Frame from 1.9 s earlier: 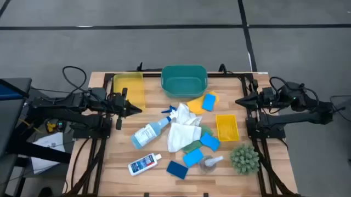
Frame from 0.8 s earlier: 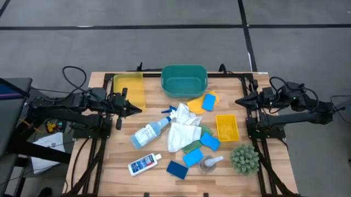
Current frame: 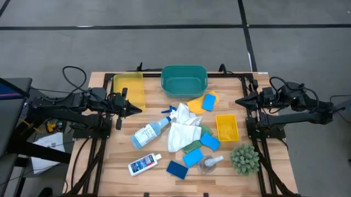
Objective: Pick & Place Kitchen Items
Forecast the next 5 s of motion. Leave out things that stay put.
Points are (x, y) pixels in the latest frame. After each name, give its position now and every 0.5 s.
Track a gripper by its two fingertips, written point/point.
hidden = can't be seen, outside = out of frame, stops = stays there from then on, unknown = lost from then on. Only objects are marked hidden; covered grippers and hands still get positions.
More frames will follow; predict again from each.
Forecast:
robot's left gripper: (143, 111)/(143, 111) (143, 111)/(143, 111) (143, 111)/(143, 111) (143, 109)/(143, 109) (142, 101)/(142, 101) (143, 101)/(142, 102) (145, 99)/(144, 111) (154, 106)/(152, 120) (154, 106)/(152, 120) (153, 110)/(149, 125) (152, 112)/(149, 126)
robot's right gripper: (234, 102)/(234, 102) (234, 102)/(234, 102) (234, 102)/(234, 102) (234, 101)/(234, 101) (236, 99)/(236, 99) (229, 104)/(229, 103) (227, 117)/(225, 107) (224, 137)/(223, 128) (225, 155)/(223, 145) (223, 160)/(221, 149) (220, 163)/(217, 152)

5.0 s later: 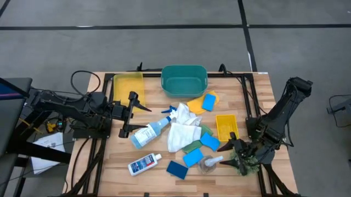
clear spray bottle: (208, 164) (208, 164) (208, 164) (207, 162) (205, 159) (204, 155) (203, 152) (201, 149) (200, 147) stops
blue rectangular sponge: (193, 158) (193, 158) (193, 158) (192, 156) (191, 153) (190, 150) (190, 147) (190, 144) stops
blue wavy sponge: (210, 142) (210, 142) (210, 142) (210, 141) (210, 141) (210, 140) (209, 138) (209, 135) stops
white cloth: (184, 128) (184, 128) (184, 128) (184, 128) (184, 127) (184, 127) (183, 124) (183, 122) stops
green cloth: (197, 138) (197, 138) (197, 138) (197, 138) (197, 137) (197, 136) (197, 133) (197, 131) stops
robot's left gripper: (152, 112)/(149, 126) (152, 112)/(149, 126) (152, 112)/(149, 126) (153, 112)/(149, 127) (158, 112)/(154, 127) (178, 115)/(176, 129) (193, 126)/(190, 140) (202, 134)/(199, 148) (203, 131)/(201, 145) (203, 130)/(202, 143) (202, 132)/(202, 143)
robot's right gripper: (220, 163)/(217, 152) (219, 163)/(216, 152) (215, 164)/(213, 153) (215, 162)/(214, 157) (214, 160)/(214, 158) (209, 150)/(209, 149) (207, 148)/(206, 146) (206, 147)/(206, 145) (204, 143)/(204, 141) stops

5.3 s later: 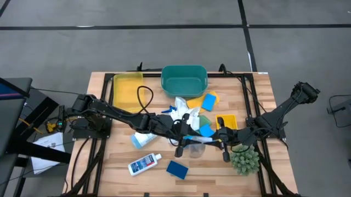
clear spray bottle: (197, 146) (196, 146) (190, 141) (171, 122) (154, 97) (143, 87) (133, 76) stops
robot's left gripper: (202, 138)/(201, 142) (202, 137)/(202, 141) (197, 136)/(197, 139) (178, 111)/(179, 115) (146, 79)/(149, 82) (131, 64)/(134, 65) (125, 60)/(128, 61) (124, 62)/(127, 63) (123, 62)/(130, 63) (120, 57)/(130, 59) (150, 90)/(154, 99)
robot's right gripper: (203, 142)/(203, 141) (204, 144)/(203, 140) (205, 150)/(204, 136) (208, 149)/(208, 135) (210, 142)/(211, 128) (209, 137)/(211, 124) stops

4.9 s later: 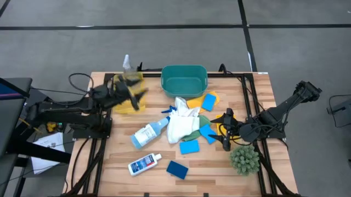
blue spray bottle: (152, 130) (152, 130) (152, 130) (152, 130) (152, 129) (149, 127) (154, 119) (161, 110) (159, 106) (140, 94) (126, 88)
robot's left gripper: (144, 80)/(149, 89) (162, 102)/(166, 112) (160, 111)/(165, 120) (160, 115)/(165, 123) (160, 119)/(164, 127) (159, 117)/(162, 121) (162, 107)/(165, 112) (161, 102)/(165, 107) (158, 98)/(162, 103) (136, 86)/(142, 91) (120, 80)/(126, 83)
robot's right gripper: (208, 135)/(210, 122) (209, 137)/(210, 124) (210, 140)/(210, 127) stops

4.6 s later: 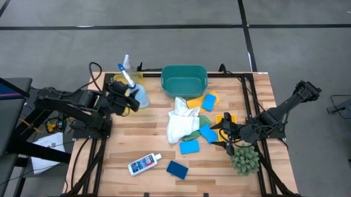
blue spray bottle: (137, 92) (123, 87) (116, 84) (117, 83) stops
robot's left gripper: (132, 84)/(138, 88) (116, 79)/(123, 82) (109, 78)/(116, 79) (112, 76)/(119, 77) (113, 76)/(119, 76) (108, 74)/(122, 75) (115, 77)/(128, 79) (114, 79)/(126, 82) (117, 83)/(127, 86) (122, 84)/(130, 86) (121, 83)/(127, 85)

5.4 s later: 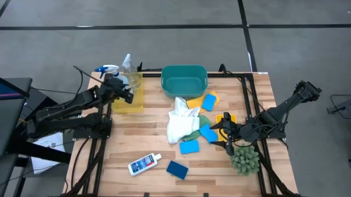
robot's left gripper: (126, 86)/(131, 89) (144, 112)/(145, 117) (154, 141)/(152, 148) (166, 154)/(164, 165) (165, 157)/(166, 167) (157, 154)/(160, 162) (156, 149)/(161, 157) (155, 153)/(159, 161) stops
robot's right gripper: (210, 142)/(210, 129) (212, 140)/(211, 127) (212, 140)/(212, 126) (225, 129)/(224, 116) (222, 138)/(220, 125) (228, 141)/(224, 127) (245, 128)/(238, 114) (252, 117)/(246, 103) (260, 113)/(252, 98) (263, 105)/(257, 89) (258, 103)/(254, 87)

